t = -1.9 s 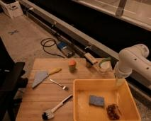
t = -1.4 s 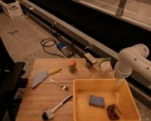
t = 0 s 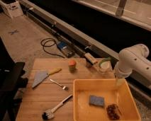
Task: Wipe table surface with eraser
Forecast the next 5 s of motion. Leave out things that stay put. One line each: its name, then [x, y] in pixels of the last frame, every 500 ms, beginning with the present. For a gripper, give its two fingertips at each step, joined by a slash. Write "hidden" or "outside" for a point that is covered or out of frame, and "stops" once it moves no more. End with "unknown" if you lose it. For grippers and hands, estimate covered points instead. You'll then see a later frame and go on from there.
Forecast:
robot's right gripper: [117, 85]/[113, 71] [114, 76]/[113, 62] [109, 65]/[110, 52] [111, 62]/[114, 50] [104, 63]/[108, 52] [91, 66]/[96, 56] [90, 66]/[96, 56] [86, 60]/[92, 52] [84, 61]/[89, 53] [84, 60]/[91, 52] [84, 59]/[91, 52]

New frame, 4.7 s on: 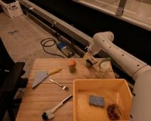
tan and black eraser: [91, 59] [91, 59] [91, 59] [91, 59] [91, 59] [90, 59] [89, 59] [87, 61] [85, 66] [84, 73] [84, 74]
robot's right gripper: [84, 60]/[90, 52] [87, 59]/[94, 52] [90, 59]/[98, 54] [90, 61]/[97, 55] [89, 62]/[96, 58] [91, 61]/[93, 59] [91, 59]/[92, 58] [89, 61]/[90, 60] [87, 65]/[88, 65] [86, 72]/[87, 71] [86, 72]/[87, 71]

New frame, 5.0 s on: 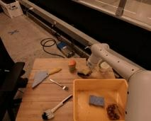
tan and black eraser: [84, 74] [83, 74] [83, 74] [86, 73] [81, 72] [82, 75] [87, 73] [84, 72] [85, 73] [87, 71] [85, 70]
robot's right gripper: [86, 72]/[87, 71] [85, 72]/[85, 71] [84, 74]/[84, 74] [89, 72]/[90, 71] [85, 71]/[85, 71] [84, 75]/[85, 74] [90, 72]/[90, 71] [87, 70]/[87, 70] [86, 73]/[87, 72] [91, 71]/[91, 70] [87, 70]/[88, 70]

